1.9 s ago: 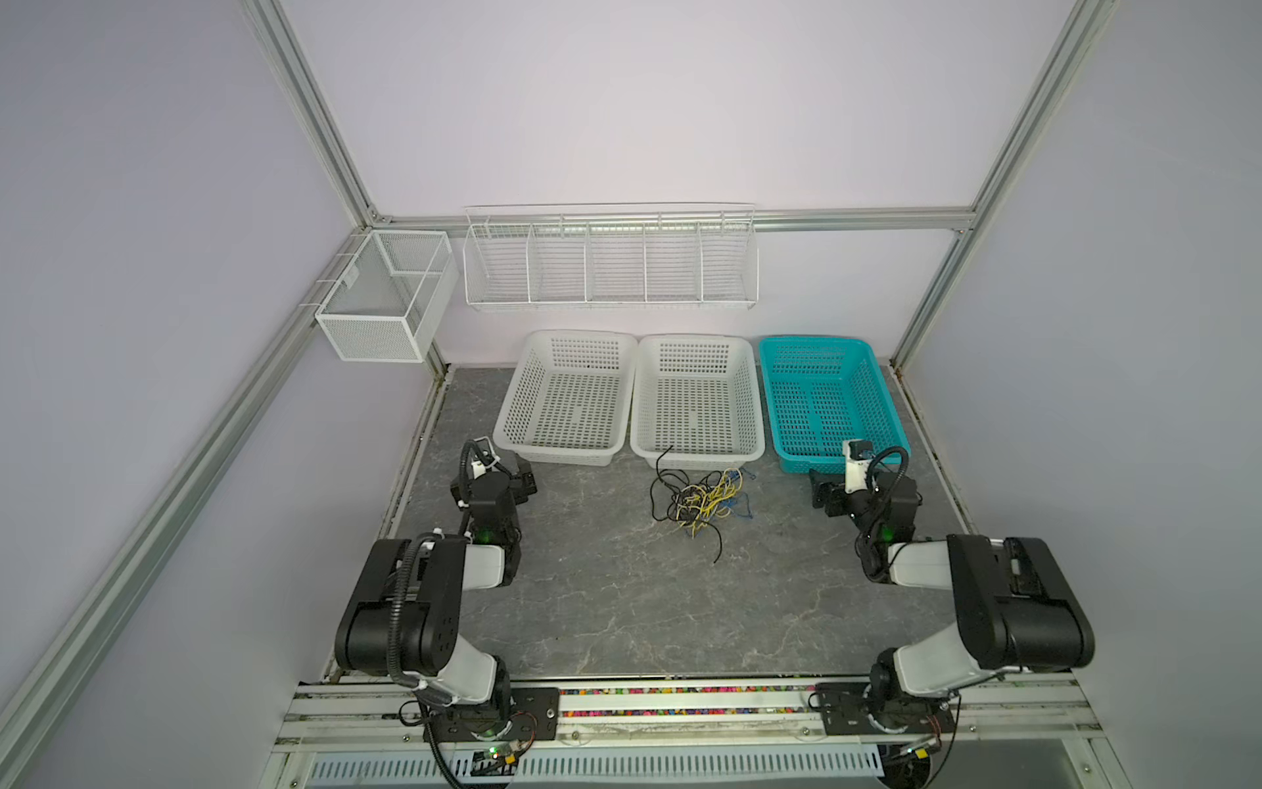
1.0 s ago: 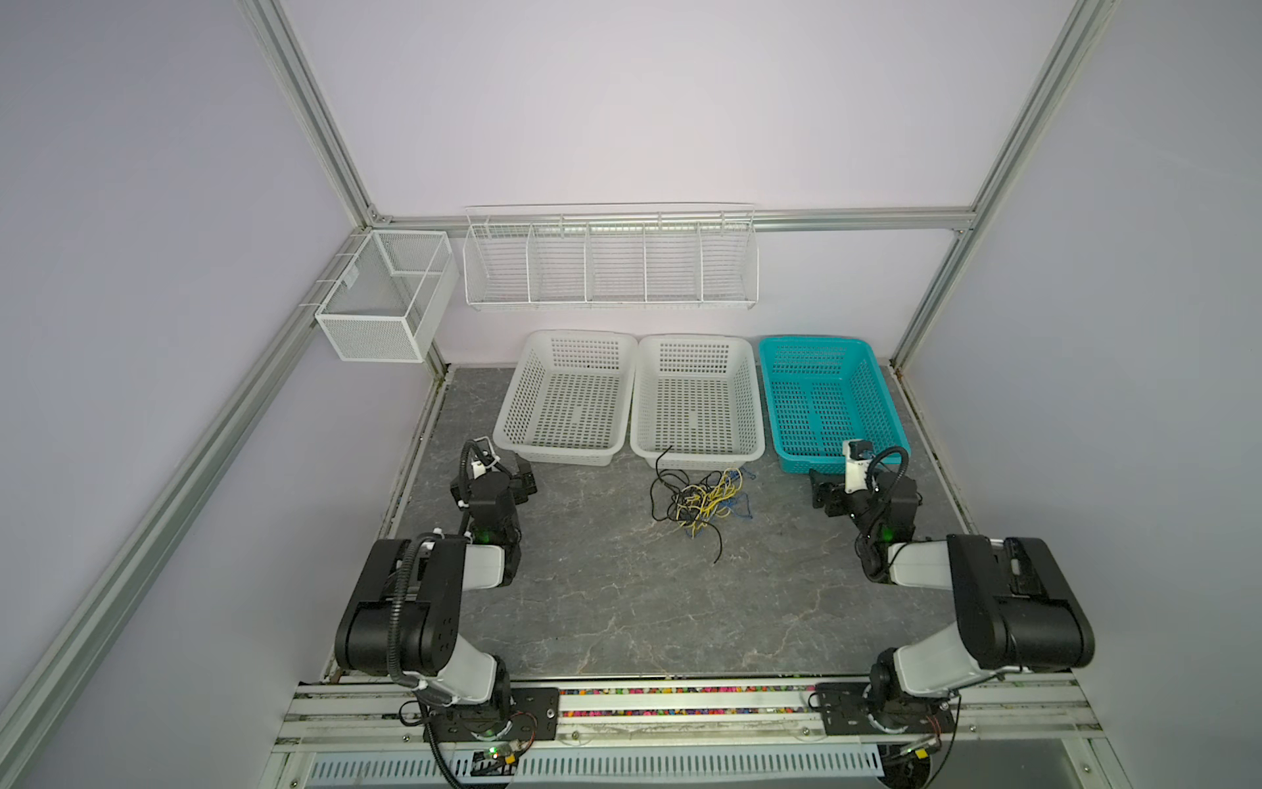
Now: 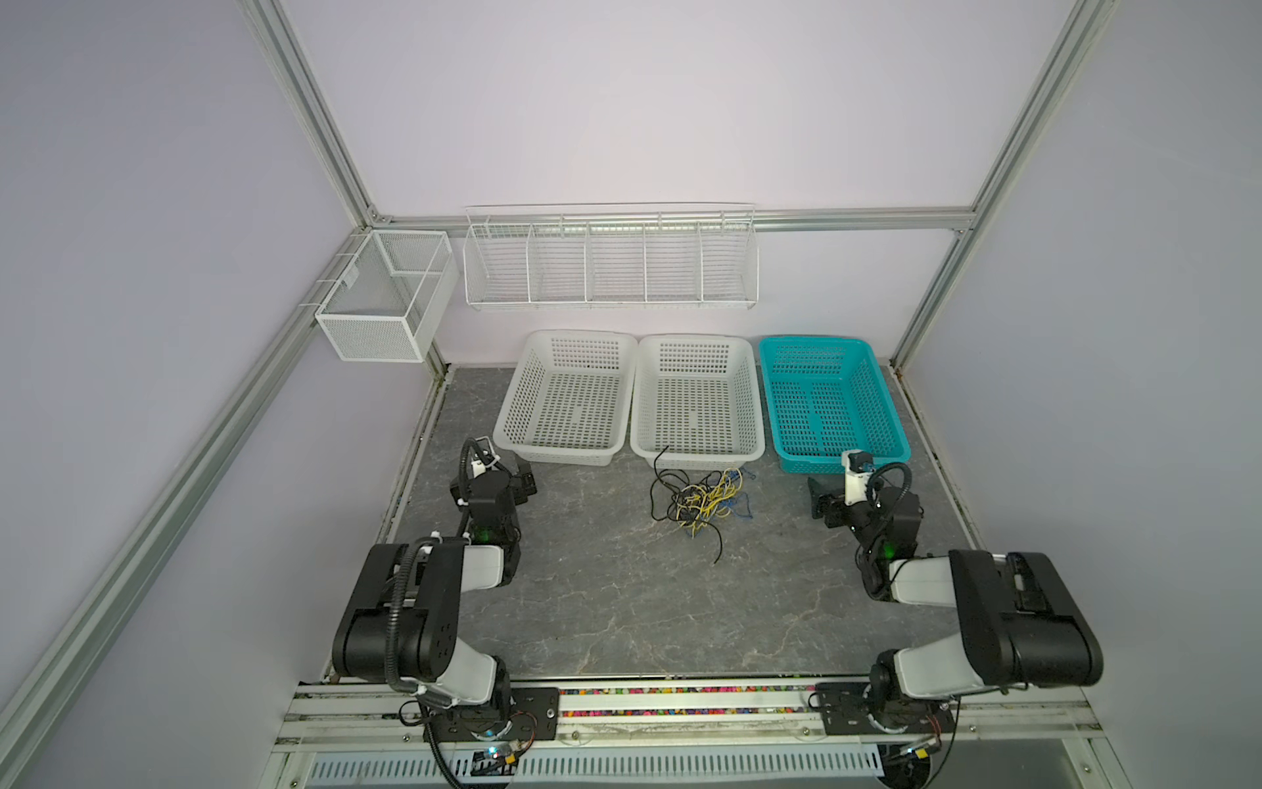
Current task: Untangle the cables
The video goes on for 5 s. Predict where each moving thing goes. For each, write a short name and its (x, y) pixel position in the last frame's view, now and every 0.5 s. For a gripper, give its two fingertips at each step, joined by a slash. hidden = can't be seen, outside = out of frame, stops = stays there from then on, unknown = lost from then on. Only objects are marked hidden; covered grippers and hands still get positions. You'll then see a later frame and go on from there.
black cable: (680, 489) (680, 489) (680, 489) (680, 489) (674, 491) (647, 517) (635, 532) (636, 532) (639, 528) (642, 523) (646, 518)
black cable: (694, 513) (694, 513) (694, 513) (694, 513) (687, 518) (666, 543) (654, 560) stops
yellow cable: (702, 503) (702, 503) (702, 503) (699, 506) (688, 510) (667, 527) (655, 533) (655, 529) (657, 527) stops
tangle of yellow, blue and black cables: (708, 499) (708, 499) (708, 499) (705, 501) (694, 504) (671, 524) (657, 535) (656, 534) (657, 532) stops
robot's left gripper: (467, 471)/(517, 459) (464, 444)/(519, 435) (469, 440)/(510, 416) (537, 485)/(575, 461) (550, 510)/(585, 484) (567, 541)/(598, 514) (601, 564)/(630, 539) (628, 559)/(650, 542) (638, 543)/(643, 539) (637, 529)/(640, 527) (637, 527)/(640, 526)
robot's right gripper: (809, 480)/(848, 473) (797, 453)/(839, 438) (800, 438)/(832, 453) (716, 492)/(750, 499) (691, 503)/(720, 508) (673, 521)/(683, 521) (660, 534)/(663, 534) (654, 533)/(656, 533) (655, 529)/(657, 529) (660, 528)/(669, 524) (667, 527)/(680, 520)

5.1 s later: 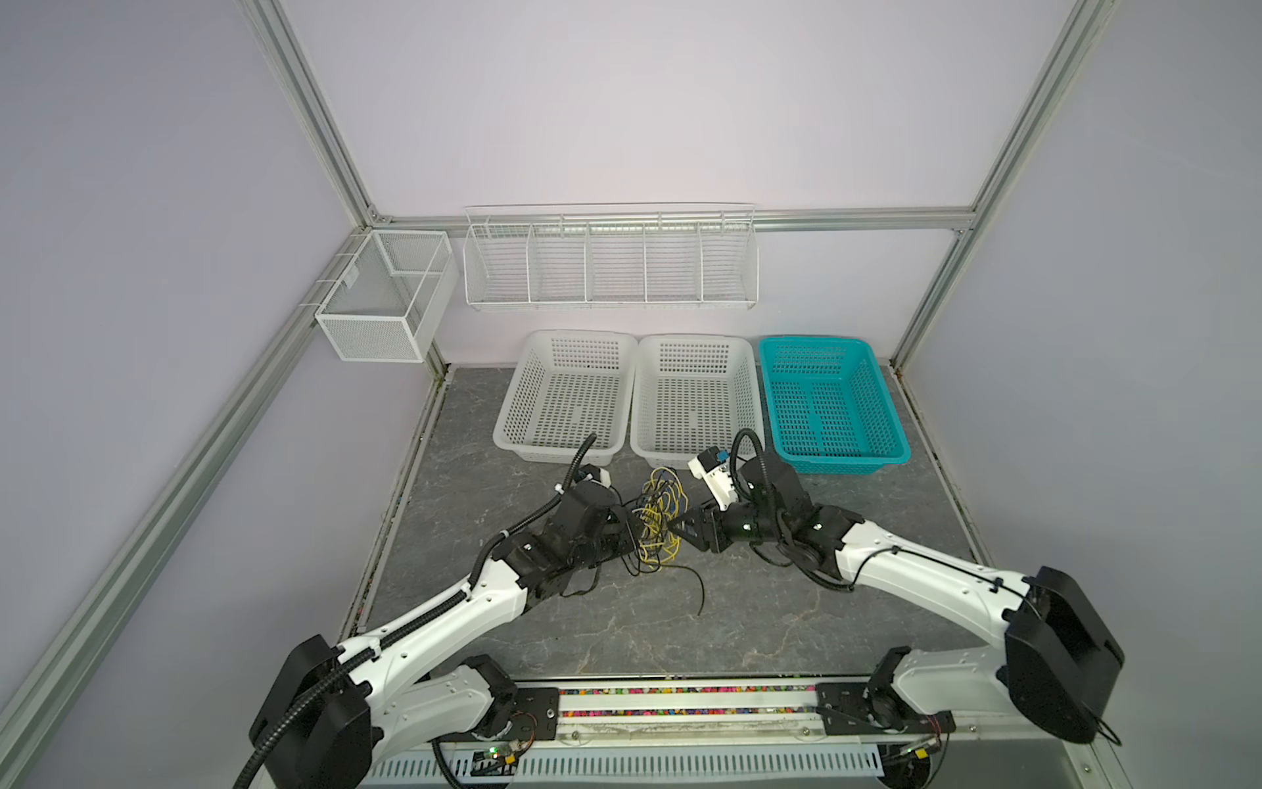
black cable: (647, 517) (641, 517) (645, 521) (650, 521) (656, 523) (681, 502) (719, 464) (757, 426) (789, 410) (755, 395) (718, 386)
robot's left gripper: (637, 526)/(640, 525) (631, 530)/(634, 529) (641, 529)/(645, 528) (638, 532)/(646, 530) (626, 543)/(649, 537) (622, 553)/(650, 547) (622, 557)/(651, 552) (621, 559)/(651, 554) (629, 514)/(671, 511) (586, 459)/(642, 460) (514, 466)/(574, 459)
robot's right gripper: (668, 527)/(680, 520) (685, 512)/(697, 505) (656, 541)/(664, 536) (663, 530)/(665, 530) (680, 517)/(681, 516) (694, 486)/(696, 485) (725, 453)/(726, 452) (808, 406)/(810, 405) (850, 377)/(852, 377) (795, 356)/(797, 356) (742, 344)/(744, 344)

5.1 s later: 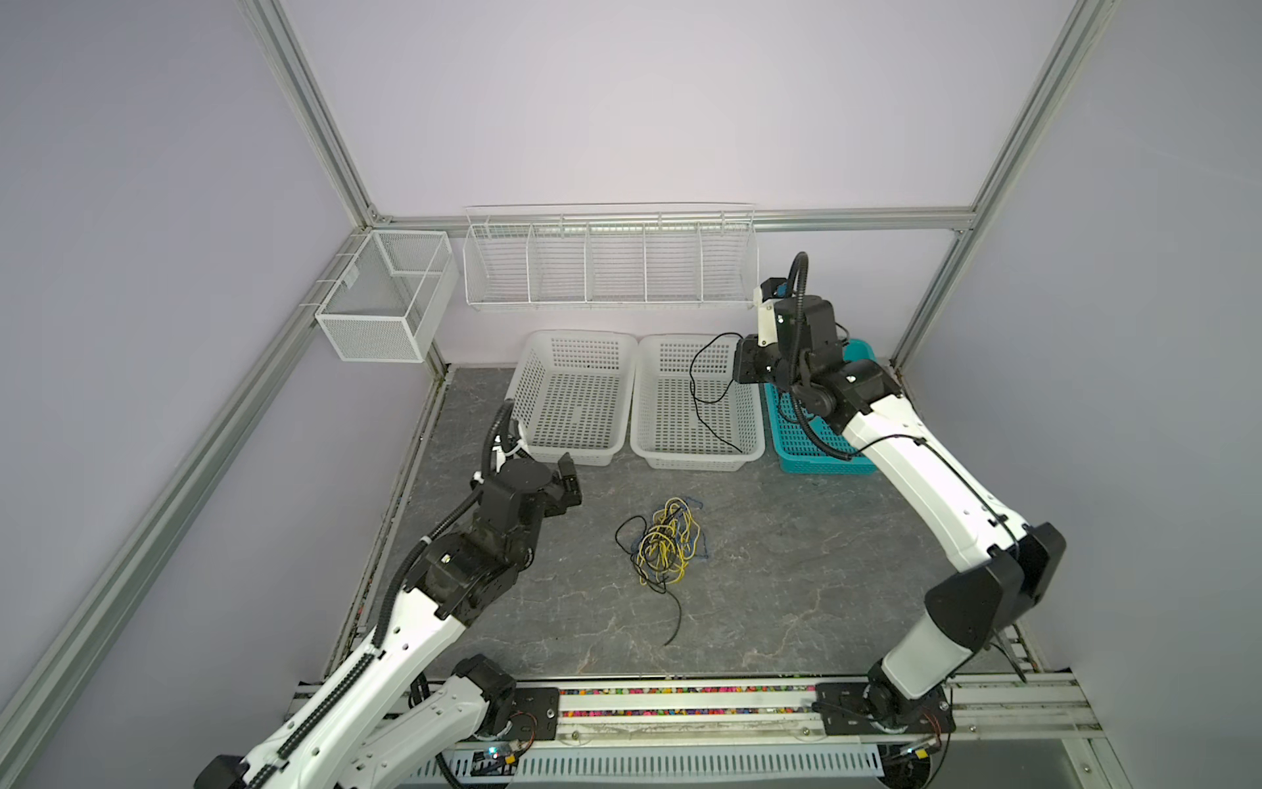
black cable: (714, 385) (701, 401) (694, 418) stops
black cable: (651, 566) (651, 566) (651, 566) (651, 566) (651, 567) (651, 568) (652, 567) (655, 564) (653, 559) (643, 547) (626, 519)
robot's left gripper: (506, 467)/(566, 458) (486, 467)/(546, 451) (485, 468)/(546, 452) (496, 492)/(550, 471) (564, 553)/(600, 535) (607, 565)/(628, 551) (633, 564)/(644, 556) (636, 558)/(641, 555) (631, 548)/(633, 547) (614, 519)/(615, 519) (590, 457)/(592, 456)
robot's right gripper: (738, 347)/(740, 347) (720, 377)/(723, 377) (708, 379)/(731, 381) (685, 455)/(727, 447) (670, 526)/(701, 515) (667, 536)/(696, 527) stops

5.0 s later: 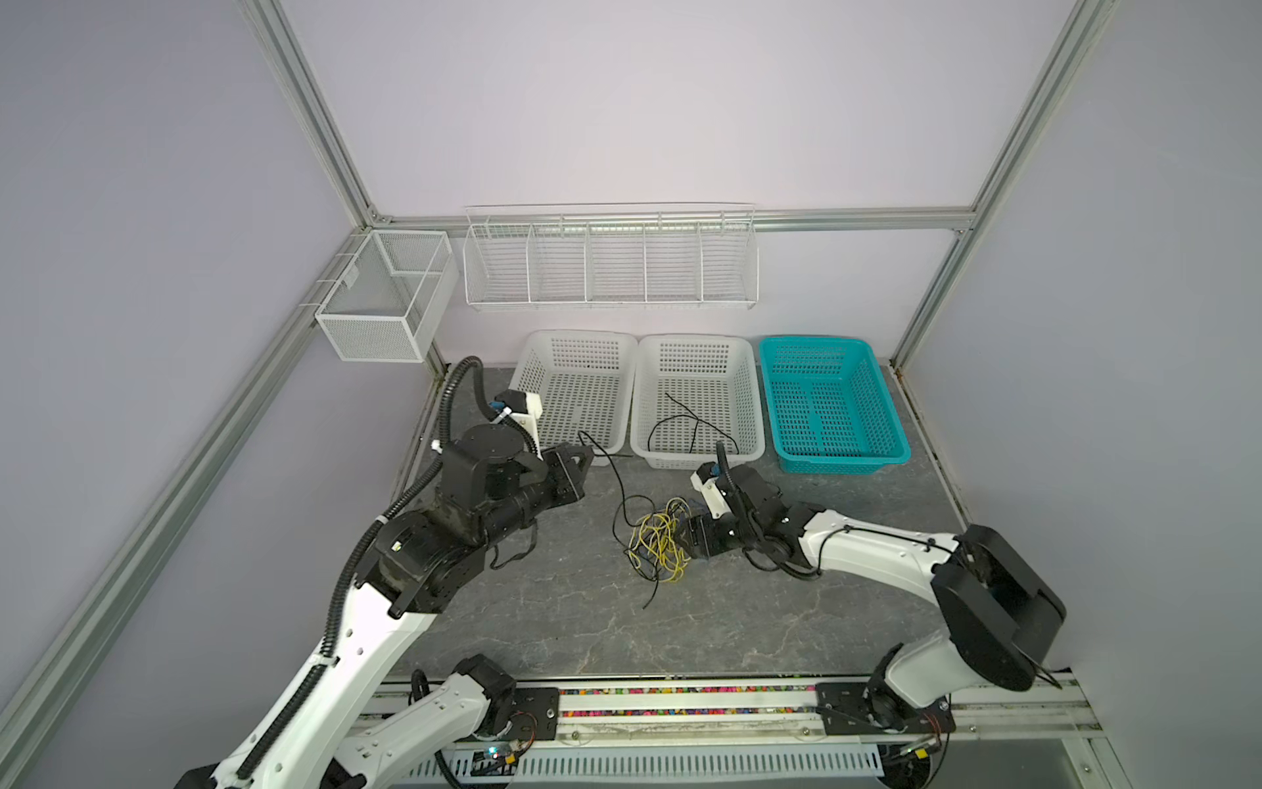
black cable: (625, 517) (590, 454) (612, 464) (610, 477) (604, 480) (621, 470) (653, 451) (672, 443) (672, 452) stops
yellow cable: (653, 535) (596, 497) (621, 502) (616, 512) (611, 517) (623, 511) (647, 499) (662, 491) stops
robot's left gripper: (588, 452)/(590, 452) (587, 407)/(589, 406) (607, 423)/(609, 423) (606, 429)/(608, 428) (608, 432)/(610, 431) (607, 443)/(609, 442) (603, 491)/(624, 482) (636, 506)/(658, 498) (639, 509)/(657, 505) (649, 515)/(660, 513) (636, 514)/(648, 512)
robot's right gripper: (674, 538)/(704, 529) (672, 536)/(699, 524) (670, 509)/(695, 494) (634, 498)/(655, 487) (617, 493)/(630, 485) (627, 486)/(628, 485) (673, 459)/(674, 458) (689, 447)/(690, 446) (692, 447)/(693, 446) (687, 454)/(688, 453) (684, 458)/(685, 457)

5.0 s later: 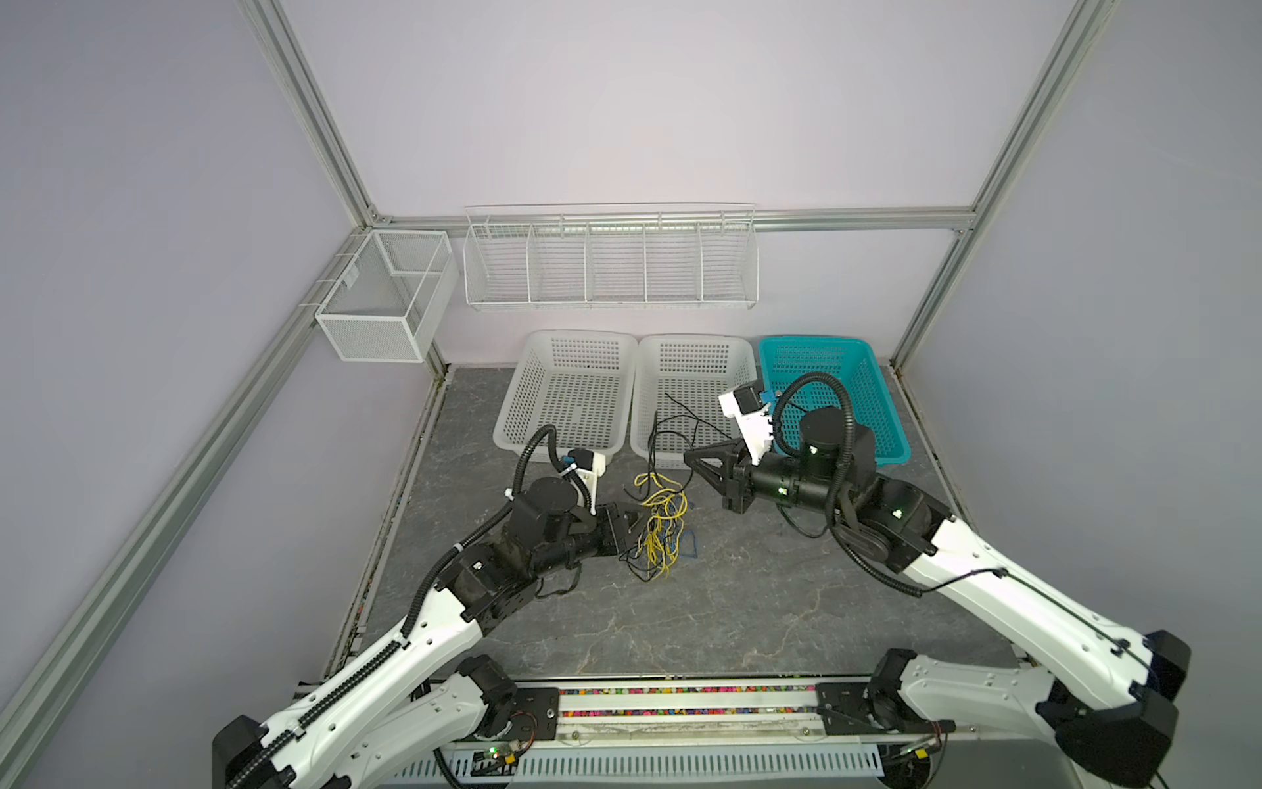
black cable: (668, 454) (660, 460) (658, 471) (655, 480) (645, 486) (677, 483) (724, 474) (765, 453) (740, 456) (734, 479) (717, 465)
yellow cable: (659, 495) (653, 507) (656, 516) (659, 519) (659, 519) (667, 516) (686, 507) (730, 486) (714, 497) (704, 505) (651, 566)
tangle of yellow, blue and black cables: (659, 542) (657, 542) (659, 542) (661, 542) (661, 542) (662, 541) (668, 539) (694, 533) (711, 528) stops
robot's left gripper: (636, 514)/(648, 512) (630, 503)/(643, 501) (642, 516)/(657, 516) (652, 526)/(663, 526) (655, 531)/(657, 531) (653, 539)/(655, 539) (658, 534)/(660, 534) (635, 576)/(637, 576) (644, 549)/(667, 548) (663, 530)/(687, 526) (679, 515)/(698, 510)
robot's right gripper: (684, 458)/(685, 457) (674, 468)/(675, 466) (673, 468)/(674, 467) (671, 469)/(672, 467) (675, 465)/(676, 464) (730, 449)/(731, 449) (765, 445)/(767, 445) (802, 391)/(803, 391) (765, 405)/(766, 405) (751, 419)/(752, 418) (748, 425)/(749, 425)

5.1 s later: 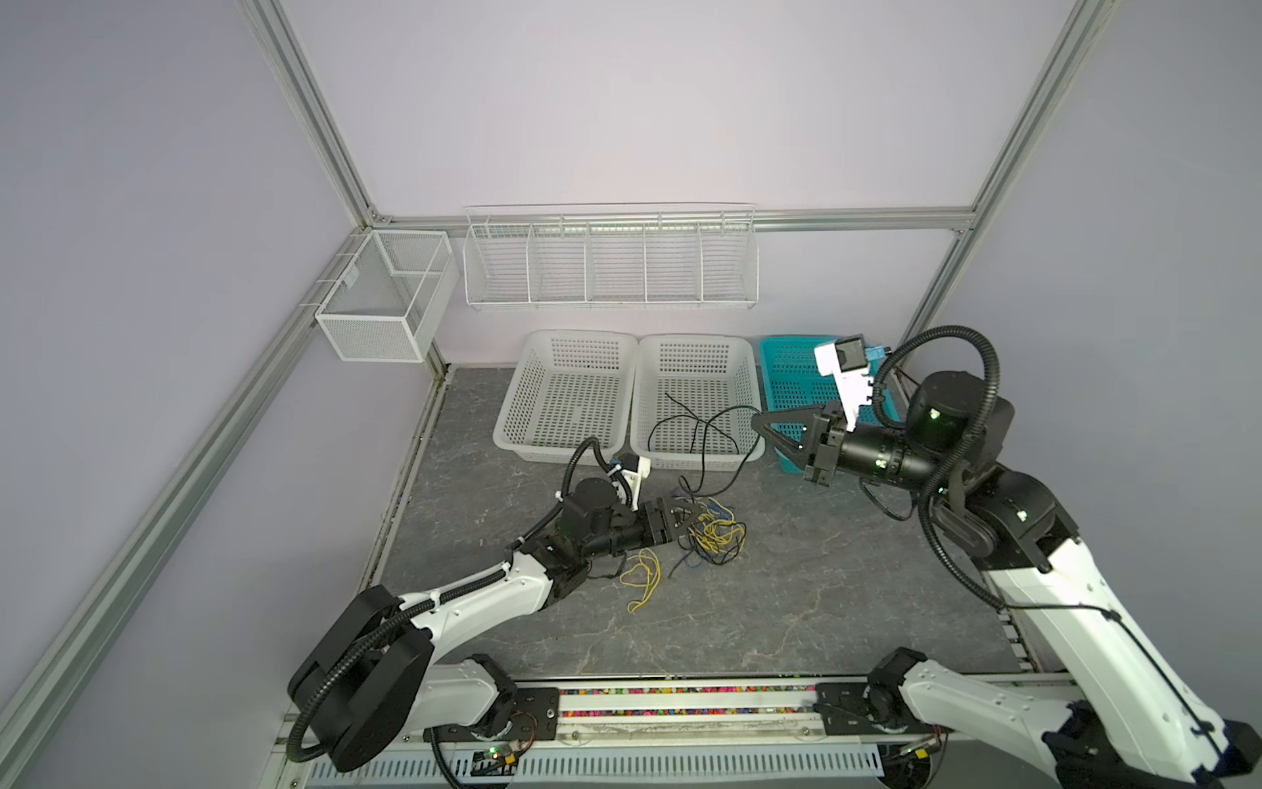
black cable: (714, 462) (710, 410) (708, 398) (709, 372) (681, 393) (667, 417) stops
robot's left gripper: (680, 517)/(699, 512) (660, 527)/(685, 521) (614, 555)/(642, 547) (594, 570)/(626, 559) (591, 578)/(623, 567) (587, 579)/(621, 569) (584, 579)/(617, 568) (585, 581)/(618, 570) (589, 589)/(621, 578) (599, 588)/(630, 577) (607, 585)/(638, 574)
robot's right gripper: (752, 421)/(752, 420) (753, 356)/(755, 356) (735, 332)/(737, 332) (737, 305)/(738, 305) (703, 366)/(718, 365) (679, 436)/(709, 430) (652, 530)/(678, 519) (648, 562)/(668, 553) (652, 570)/(660, 567) (649, 554)/(650, 553) (670, 529)/(672, 528)

